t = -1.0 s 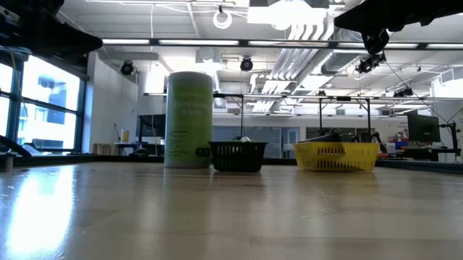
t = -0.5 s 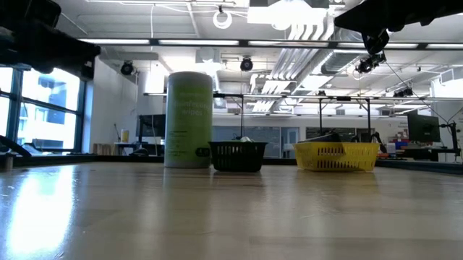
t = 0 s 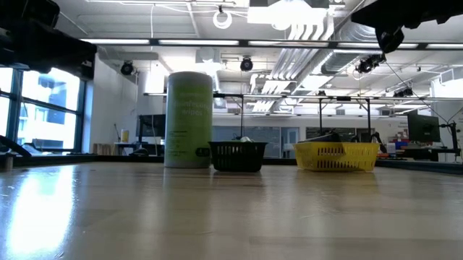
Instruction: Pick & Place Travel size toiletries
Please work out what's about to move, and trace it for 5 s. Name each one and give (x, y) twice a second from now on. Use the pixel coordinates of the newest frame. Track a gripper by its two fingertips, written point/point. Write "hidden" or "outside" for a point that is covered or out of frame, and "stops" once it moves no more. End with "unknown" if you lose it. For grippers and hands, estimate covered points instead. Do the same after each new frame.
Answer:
robot's right gripper: (350, 19)/(350, 19) (365, 15)/(365, 15) (379, 13)/(379, 13) (385, 11)/(385, 11) (372, 35)/(372, 36) (366, 60)/(366, 60) (373, 59)/(373, 59) stops

